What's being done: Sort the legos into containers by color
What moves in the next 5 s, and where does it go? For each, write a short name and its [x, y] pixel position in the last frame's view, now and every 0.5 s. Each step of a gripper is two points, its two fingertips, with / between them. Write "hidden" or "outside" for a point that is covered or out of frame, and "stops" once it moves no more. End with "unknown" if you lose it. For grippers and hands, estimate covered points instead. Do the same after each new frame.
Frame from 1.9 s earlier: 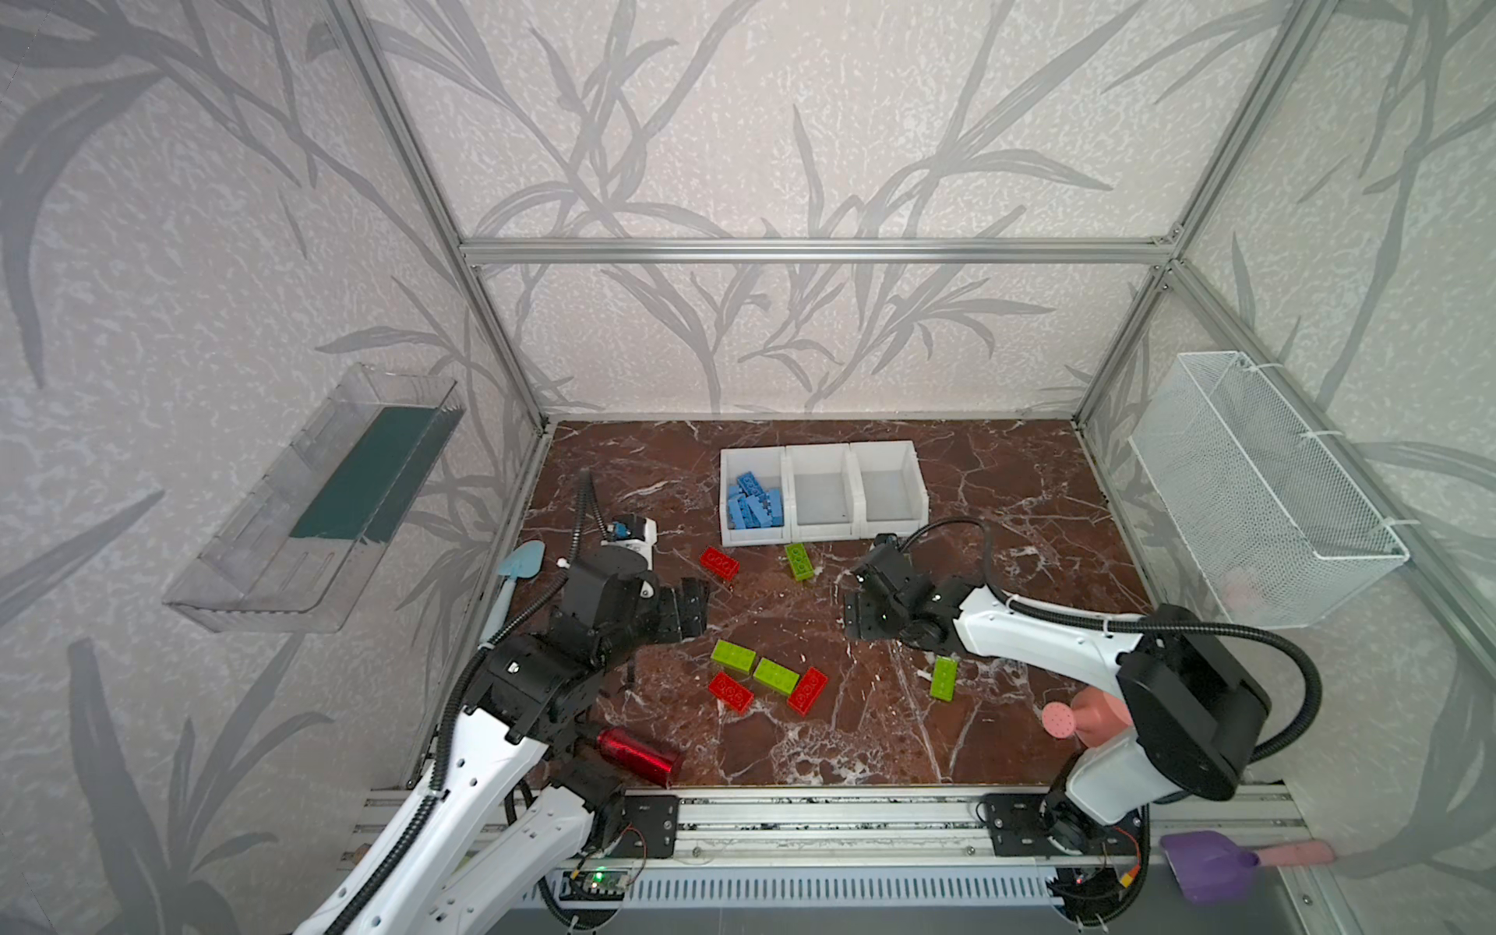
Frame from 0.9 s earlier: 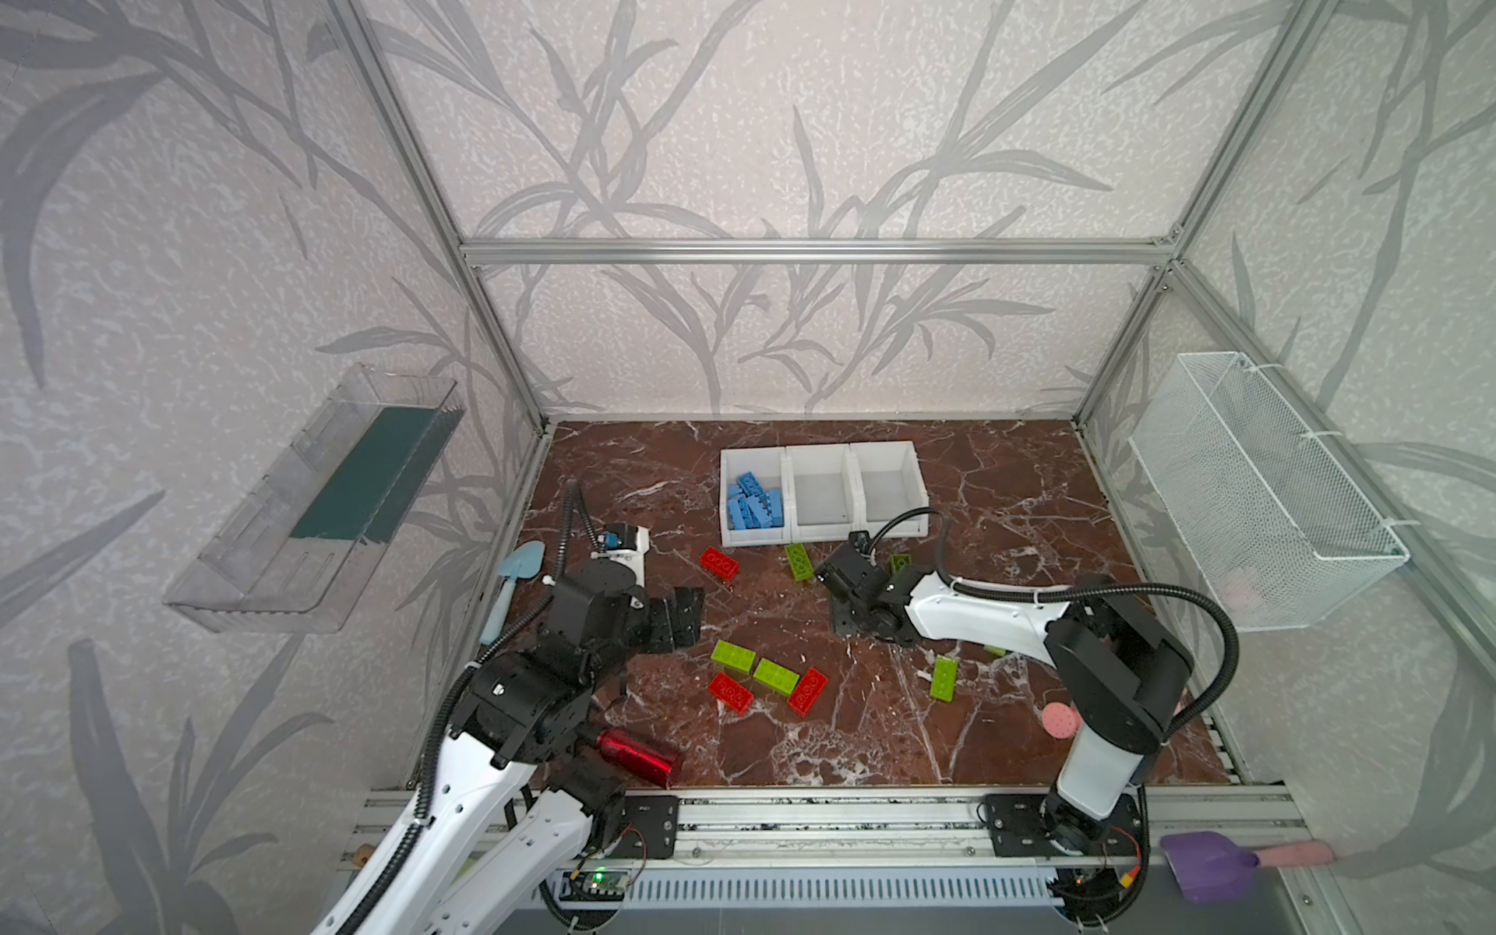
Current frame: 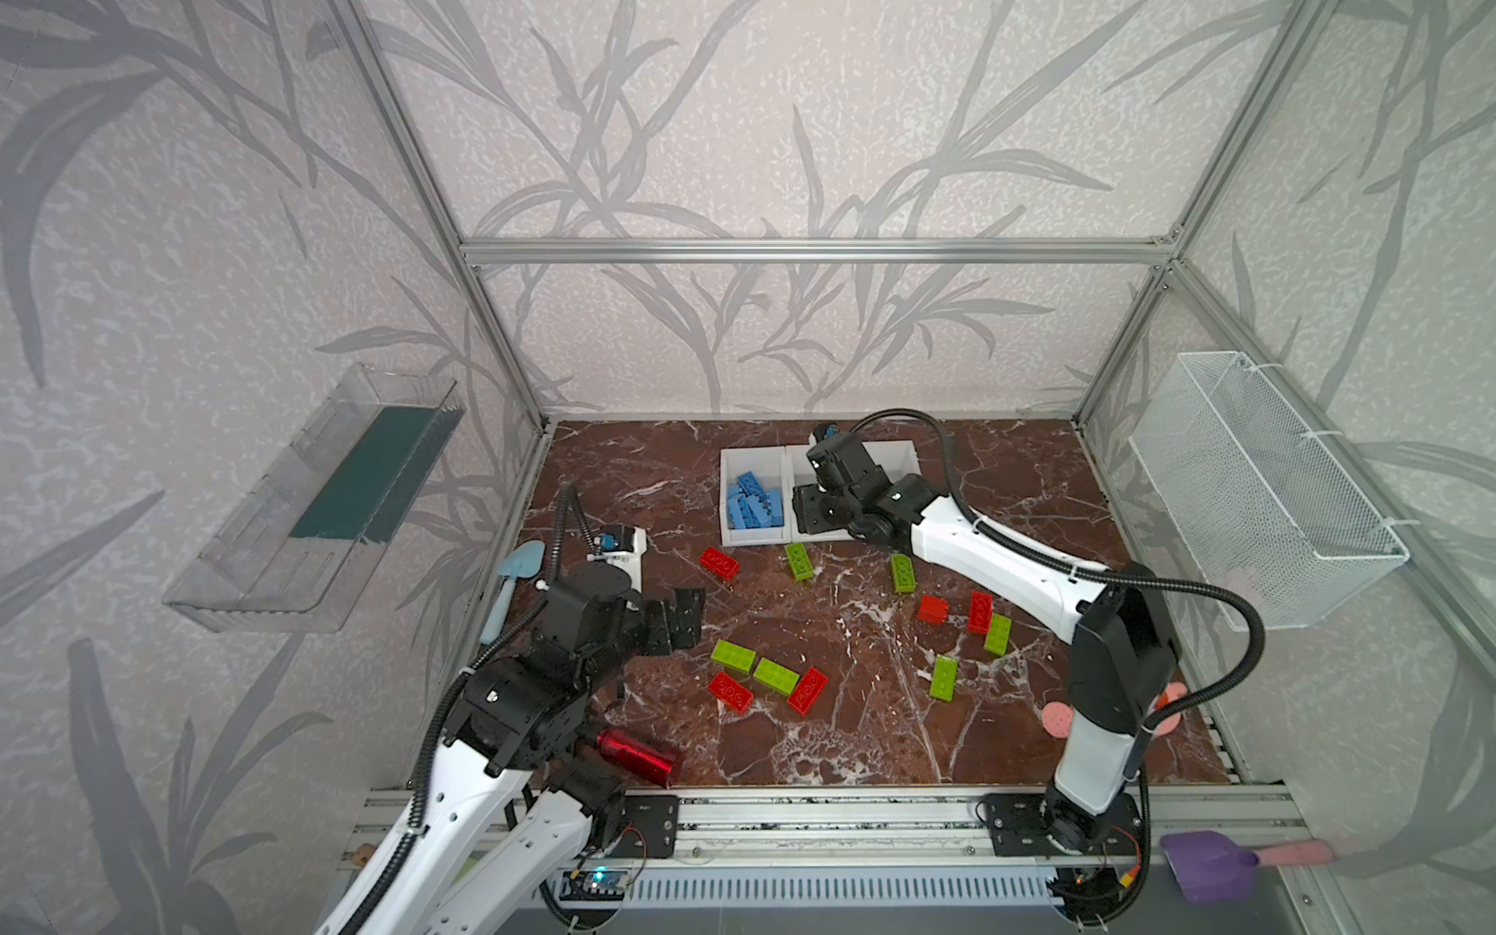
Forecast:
robot's left gripper: [640, 594]/[705, 594] [644, 596]/[708, 596] [644, 596]/[709, 596] [644, 598]/[709, 596] [661, 615]/[721, 602] [692, 598]/[745, 581] [698, 580]/[750, 574] [701, 570]/[742, 565] [696, 575]/[723, 570] [687, 575]/[717, 569] [690, 574]/[708, 570]
robot's right gripper: [796, 503]/[833, 497] [796, 483]/[831, 480] [797, 482]/[837, 480] [798, 489]/[840, 485] [836, 527]/[878, 522] [875, 600]/[916, 594] [873, 602]/[914, 596] [868, 603]/[908, 597] stops

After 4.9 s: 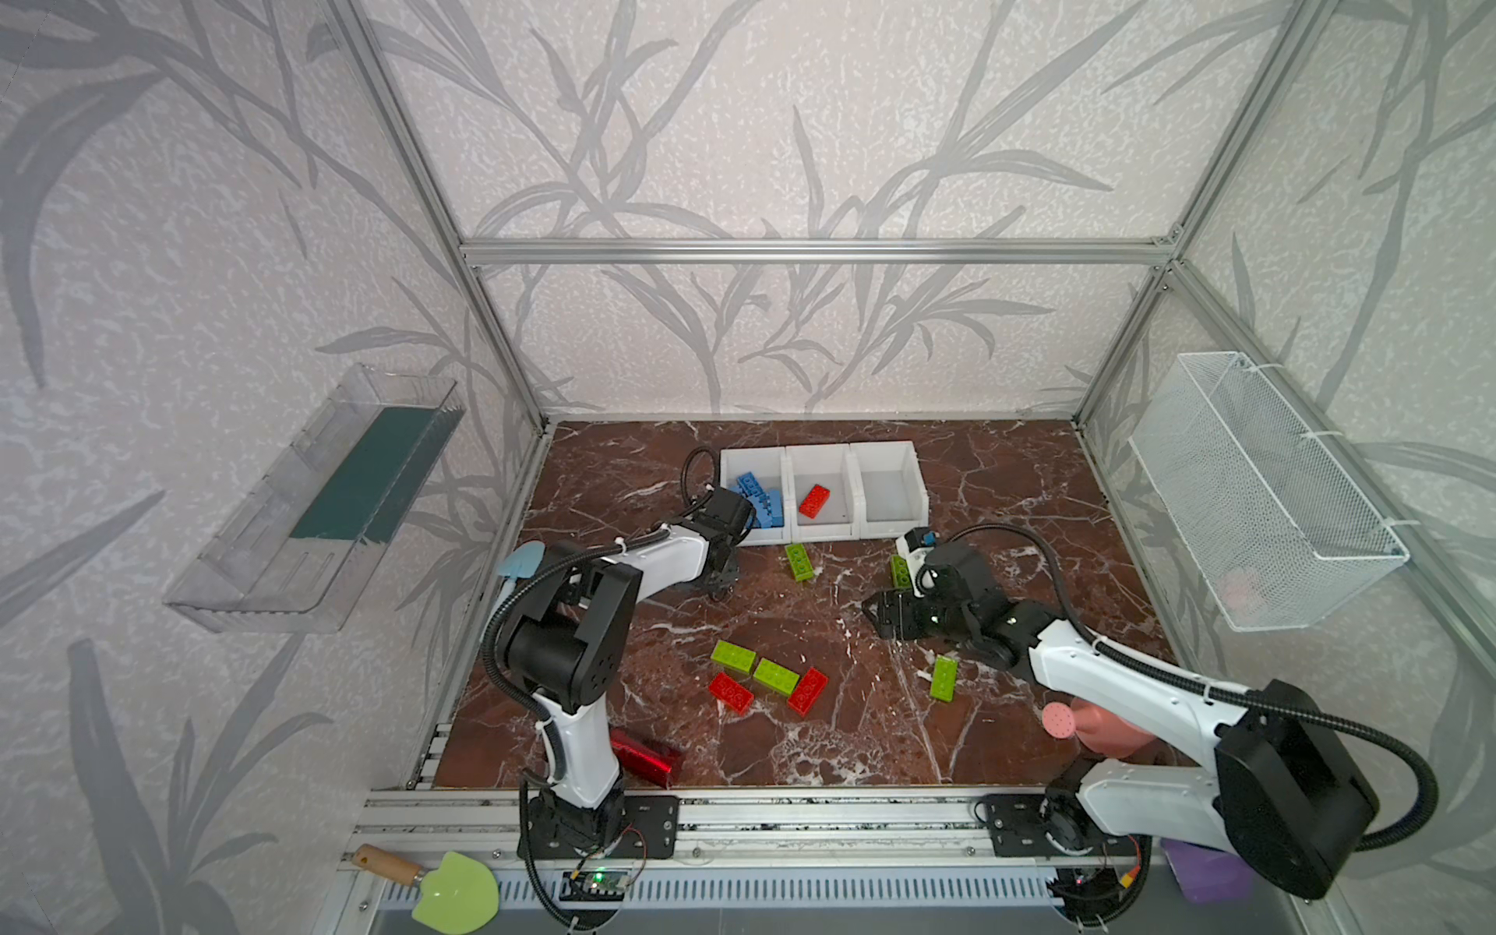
robot's left gripper: [690, 573]/[710, 569] [690, 553]/[708, 549] [771, 511]/[791, 511] [817, 495]/[835, 495] [811, 495]/[841, 496] [793, 493]/[832, 494] [715, 520]/[778, 516] [669, 550]/[737, 553] [656, 564]/[724, 568] stops
robot's right gripper: [863, 608]/[902, 602] [864, 609]/[903, 604] [877, 614]/[916, 610] [884, 608]/[923, 605] [885, 607]/[924, 605] [887, 608]/[928, 606] [901, 608]/[946, 607] [926, 622]/[965, 623] [911, 611]/[956, 614] [895, 606]/[931, 611] [901, 608]/[926, 610]

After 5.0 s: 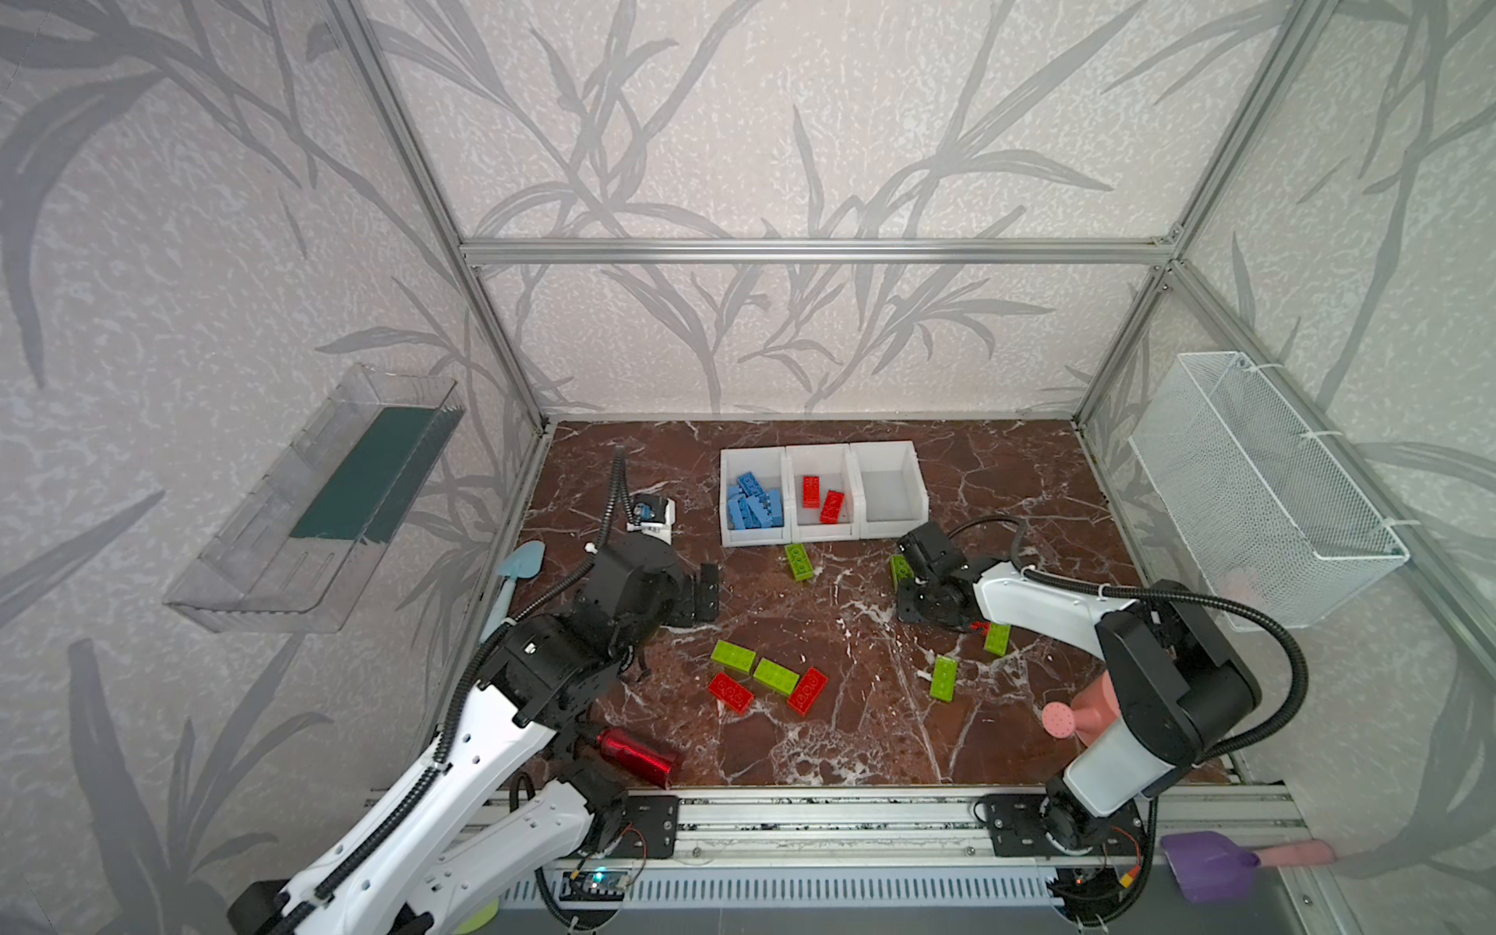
robot's left gripper: [647, 561]/[716, 567] [646, 561]/[716, 567] [647, 561]/[716, 567] [653, 562]/[722, 570] [660, 566]/[728, 572] [671, 627]/[727, 624] [684, 680]/[738, 673] [699, 687]/[749, 680] [697, 697]/[748, 690] [707, 691]/[751, 685] [726, 683]/[755, 680]
robot's right gripper: [901, 608]/[926, 610] [865, 558]/[888, 557] [827, 516]/[849, 515] [810, 487]/[831, 486] [802, 479]/[838, 478] [841, 493]/[879, 490] [892, 561]/[934, 558] [897, 568]/[940, 565] stops

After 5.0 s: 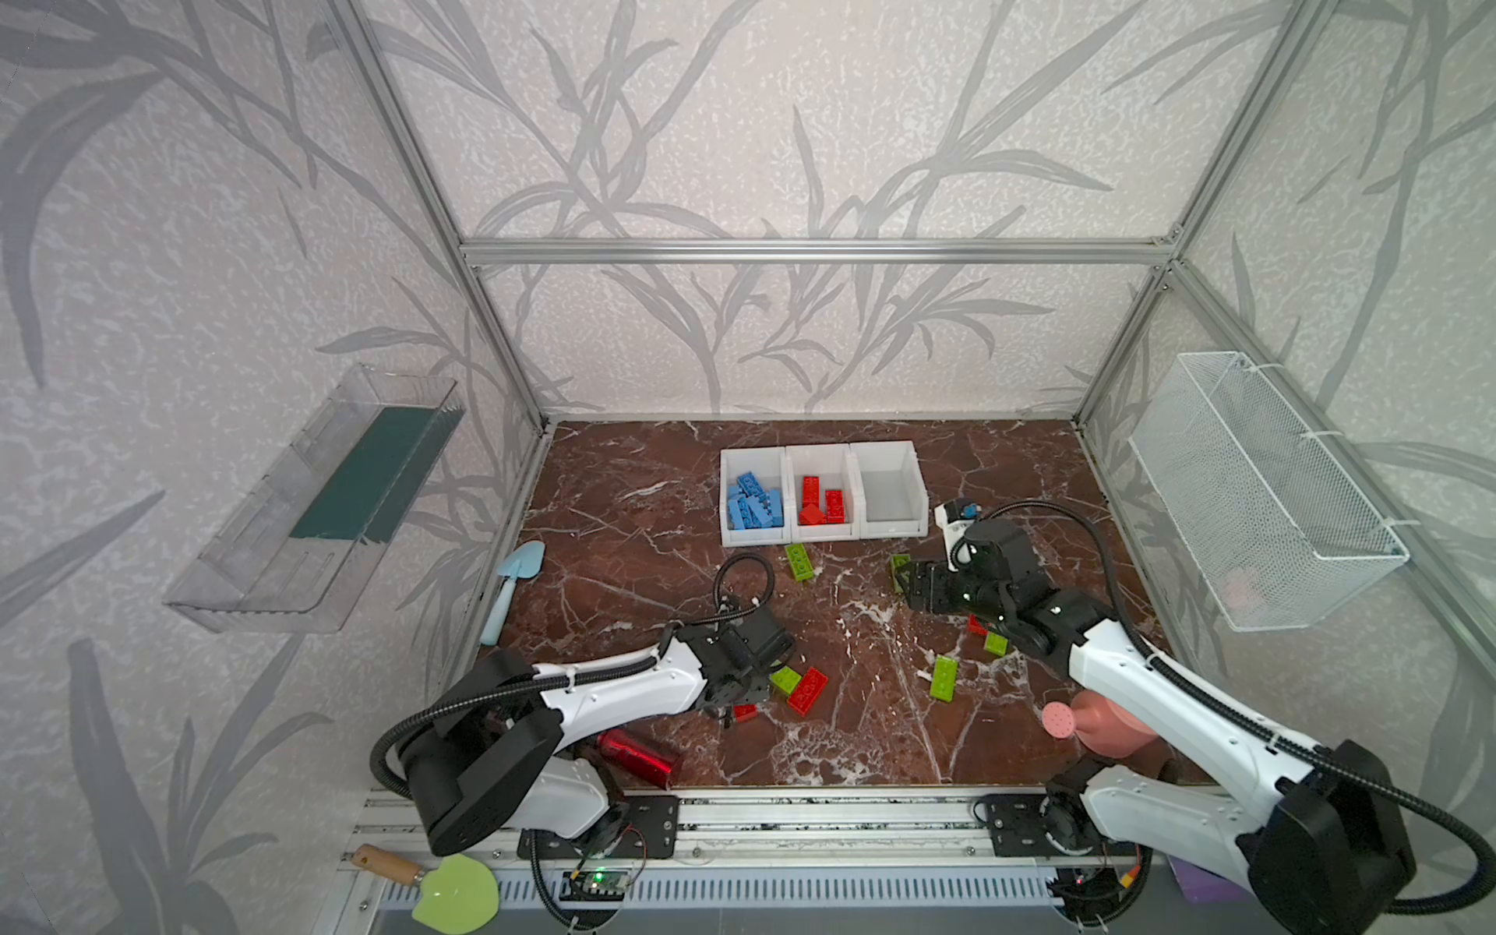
red lego brick: [741, 701] [743, 699] [774, 639] [800, 563] [820, 503] [818, 500] hidden hidden [818, 500] stops
red lego brick: [979, 612] [979, 612] [979, 612] hidden hidden hidden [979, 612] [979, 612] [977, 611] [965, 606] [905, 525]
robot's left gripper: [725, 684]/[755, 680] [736, 680]/[755, 678] [771, 614]/[791, 613] [802, 527]/[820, 525] [815, 482]/[832, 480] [800, 479]/[841, 474] [803, 507]/[851, 508] [761, 606]/[808, 611] [755, 615]/[802, 619] [749, 614]/[797, 617] [724, 631]/[771, 636]
robot's right gripper: [896, 573]/[939, 569] [896, 574]/[939, 570] [893, 577]/[935, 575] [900, 582]/[939, 583] [897, 582]/[935, 582] [903, 575]/[945, 577] [936, 564]/[985, 572] [953, 591]/[1002, 603] [947, 599]/[987, 608] [950, 604]/[968, 607] [901, 523]/[917, 526]

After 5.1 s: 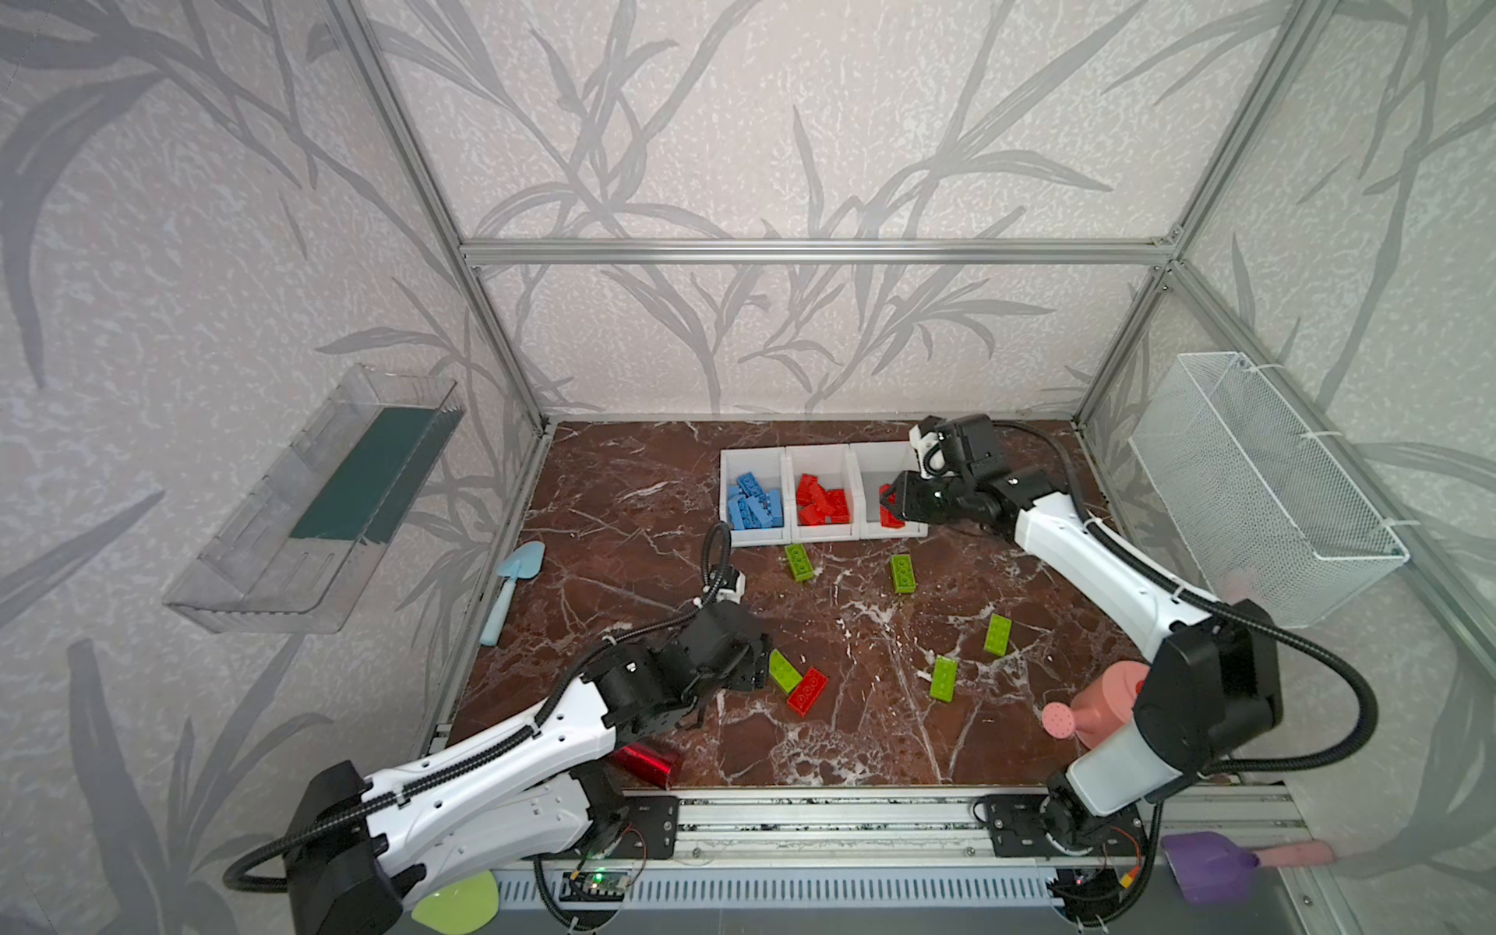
red lego brick: [891, 505] [837, 486] [832, 503] [832, 503] [832, 503] [832, 503] [832, 503] [832, 503] [832, 503] hidden [832, 503]
red lego brick: [806, 692] [806, 692] [806, 692] hidden hidden [813, 694] hidden hidden [824, 605] [826, 519] [820, 493]
robot's left gripper: [723, 637]/[770, 643] [725, 660]/[769, 672] [755, 674]/[797, 691] [798, 685]/[839, 708] [813, 684]/[844, 702] [822, 658]/[865, 679] [807, 671]/[844, 692] [814, 673]/[832, 683] [827, 574]/[846, 579] [824, 498]/[841, 501] [812, 469]/[830, 470]
robot's right gripper: [880, 500]/[895, 502] [820, 474]/[839, 477] [821, 474]/[852, 478] [903, 505]/[936, 512] [928, 541]/[961, 551] [928, 547]/[961, 556] [929, 553]/[962, 562] [928, 565]/[961, 574] [928, 589]/[958, 600] stops

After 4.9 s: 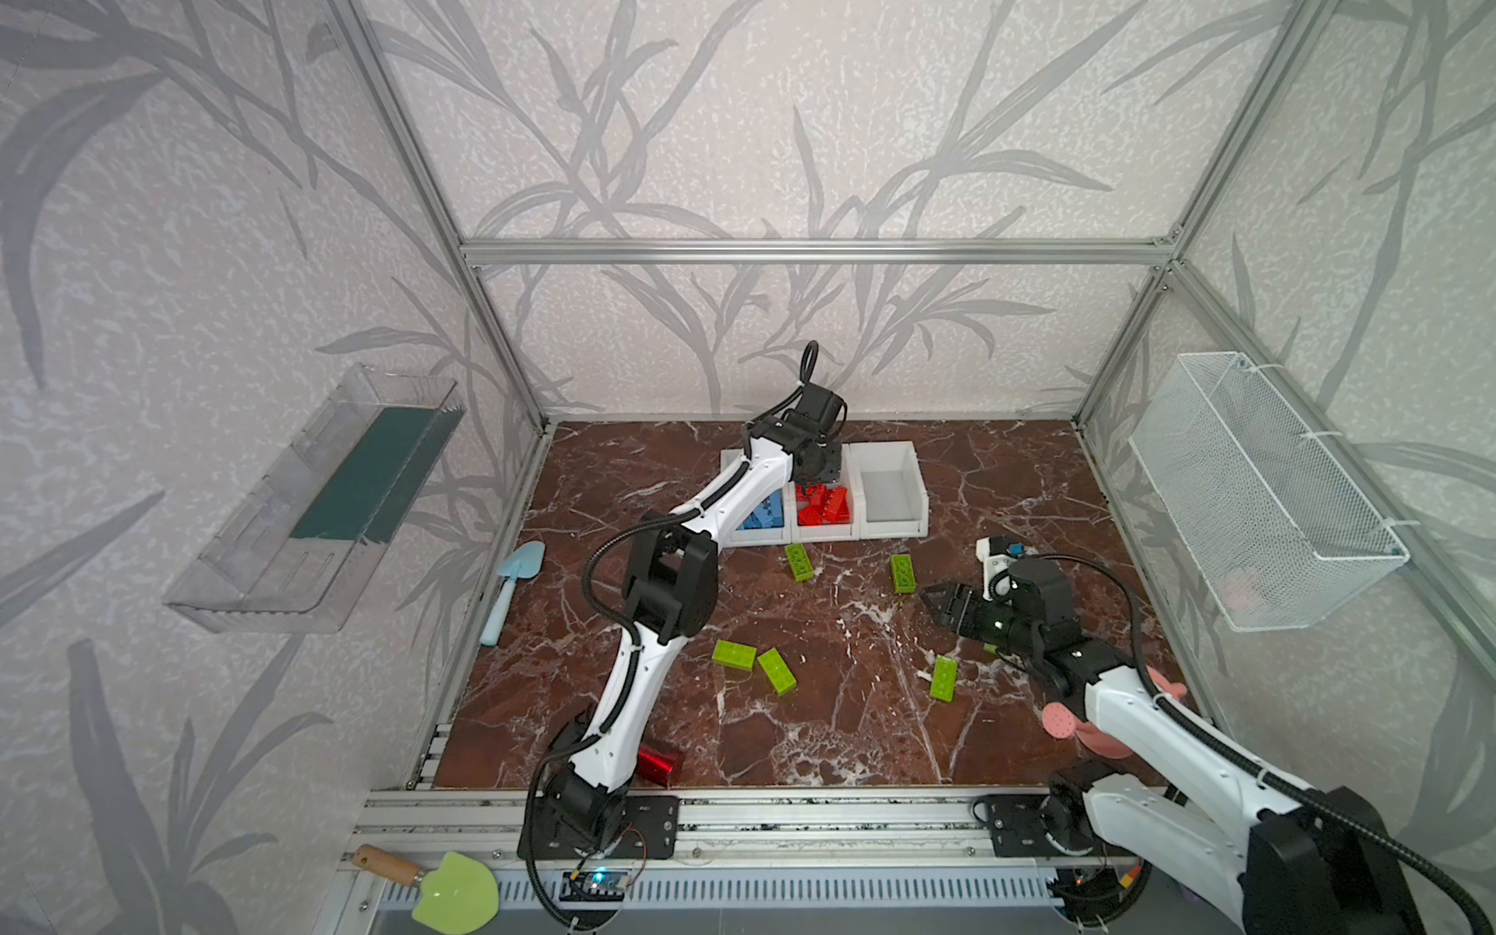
green lego brick: [944, 678] [944, 678] [944, 678] [944, 678] hidden [930, 669] [919, 608] [906, 509] [889, 482] [870, 496] [870, 496]
robot's left gripper: [814, 466]/[831, 467] [800, 477]/[833, 481] [791, 504]/[834, 509] [745, 574]/[793, 579] [716, 602]/[764, 606] [711, 604]/[759, 608] [704, 626]/[751, 629] [704, 637]/[759, 641] [709, 644]/[764, 643] stops
robot's right gripper: [920, 593]/[949, 602] [918, 598]/[949, 607] [919, 626]/[960, 631] [925, 651]/[969, 662] [921, 659]/[956, 668] [924, 657]/[945, 661] [904, 585]/[923, 588] [893, 488]/[910, 490] [874, 464]/[890, 465] [861, 461]/[892, 463] [873, 455]/[906, 458]

